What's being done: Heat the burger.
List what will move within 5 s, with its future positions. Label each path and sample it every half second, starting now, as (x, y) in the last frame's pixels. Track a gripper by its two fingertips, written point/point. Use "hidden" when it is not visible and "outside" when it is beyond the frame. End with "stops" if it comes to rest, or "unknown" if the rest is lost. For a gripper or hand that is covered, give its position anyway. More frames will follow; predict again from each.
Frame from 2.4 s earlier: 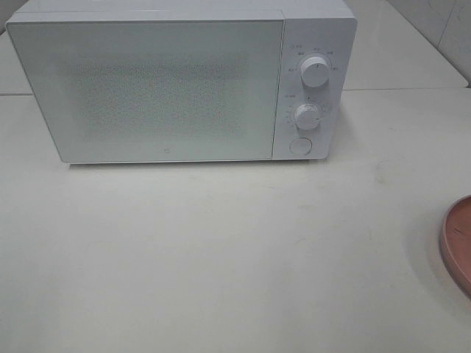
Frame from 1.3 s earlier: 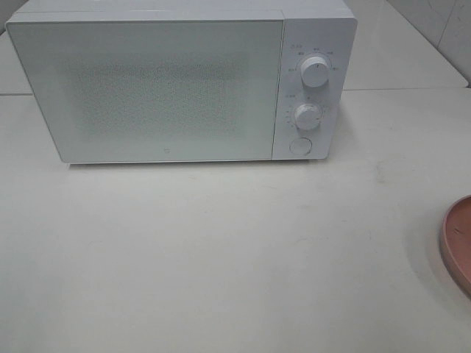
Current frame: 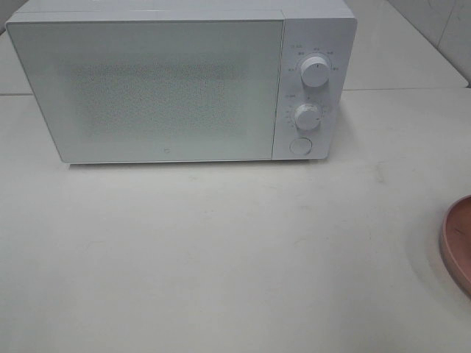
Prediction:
black robot gripper: outside outside (421, 74)/(427, 71) (380, 115)/(385, 111) (339, 156)/(344, 152) (314, 153)/(319, 150) (320, 152)/(324, 149) (336, 156)/(335, 150) (333, 156)/(332, 150) (330, 155)/(329, 149) (319, 156)/(319, 151)

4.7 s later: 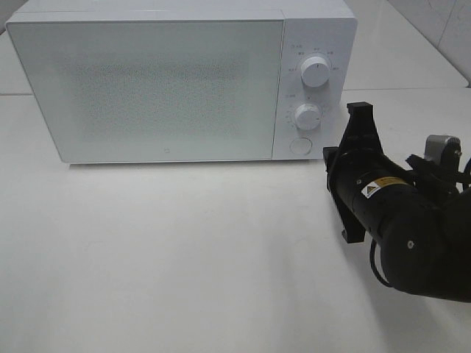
white microwave door: (155, 91) (155, 91) (155, 91) (155, 91) (155, 91) (152, 99) (148, 110) (139, 124) (109, 154) (105, 156) (105, 157)
black robot gripper: (328, 155)/(327, 149) (314, 157)/(313, 152) (303, 156)/(303, 150) (298, 149)/(298, 144) (297, 150)/(297, 144) (297, 149)/(297, 144) (297, 149)/(297, 143) (297, 148)/(297, 143) (297, 148)/(297, 143) (298, 145)/(298, 140) (300, 152)/(298, 146)

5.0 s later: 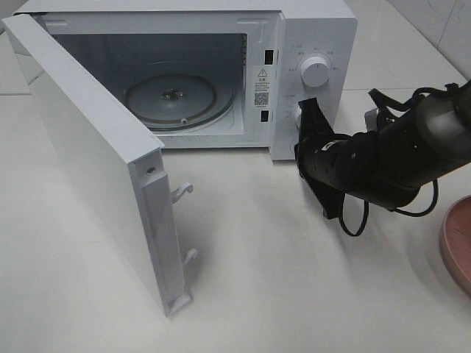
black robot gripper: (300, 152)/(298, 146) (294, 174)/(291, 168) (317, 204)/(324, 200) (362, 224)/(378, 218) (420, 239)/(451, 228) (427, 263)/(459, 247) (435, 287)/(468, 267) (435, 297)/(468, 276) (429, 305)/(464, 283) (442, 296)/(463, 280) (457, 292)/(465, 280)

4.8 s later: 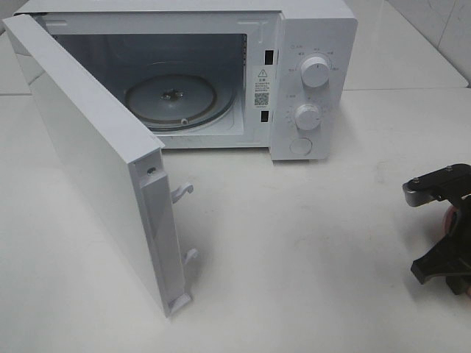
pink plate: (459, 243) (459, 243) hidden hidden (467, 206) (460, 198) (440, 194) (414, 196) (389, 198) (355, 193) (335, 188)
burger: hidden hidden hidden hidden hidden hidden hidden hidden (372, 164) (337, 160) (306, 161)
black robot gripper: (456, 291)/(465, 279) (458, 292)/(466, 282) (465, 270)/(469, 262) (467, 261)/(470, 253) (466, 253)/(470, 244) (462, 241)/(468, 229) (451, 230)/(456, 216) (436, 222)/(439, 207) (421, 213)/(421, 197) (393, 205)/(392, 188) (371, 201)/(370, 183)

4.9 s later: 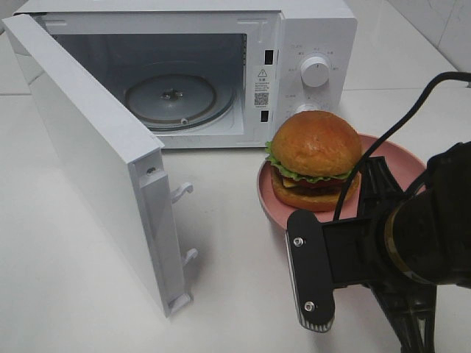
pink plate: (342, 188) (306, 188) (295, 181) (285, 174) (274, 166) (260, 157) (243, 148) (219, 137) (202, 132) (186, 116) (179, 101)
burger: (315, 161) (272, 162) (261, 156) (250, 150) (240, 143) (228, 136) (213, 127) (189, 117) (170, 113) (154, 98) (149, 82)
black robot gripper: (378, 201)/(376, 184) (346, 197)/(344, 179) (341, 188)/(340, 170) (337, 178)/(336, 161) (333, 169)/(333, 152) (315, 158)/(315, 142) (296, 146)/(296, 131) (268, 132)/(268, 118) (245, 128)/(245, 114) (226, 113)/(226, 100) (215, 101)/(215, 89)

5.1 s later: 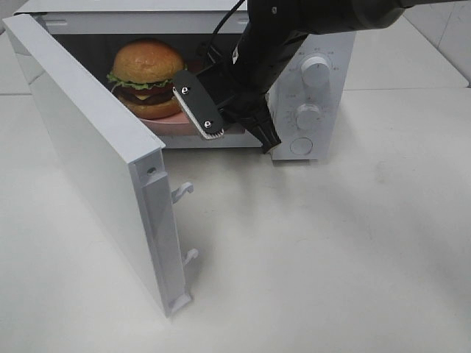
pink plate: (178, 99) (178, 93) (179, 88) (180, 90) stops
burger: (149, 79) (153, 73) (157, 67) (157, 70) stops
black robot gripper: (213, 99)/(213, 87) (210, 95)/(210, 84) (207, 91)/(207, 81) (204, 95)/(204, 84) (204, 109)/(201, 79) (213, 133)/(205, 61) (224, 141)/(218, 55) (240, 139)/(236, 51) (255, 137)/(253, 47) (275, 140)/(284, 57) (300, 151)/(336, 88)

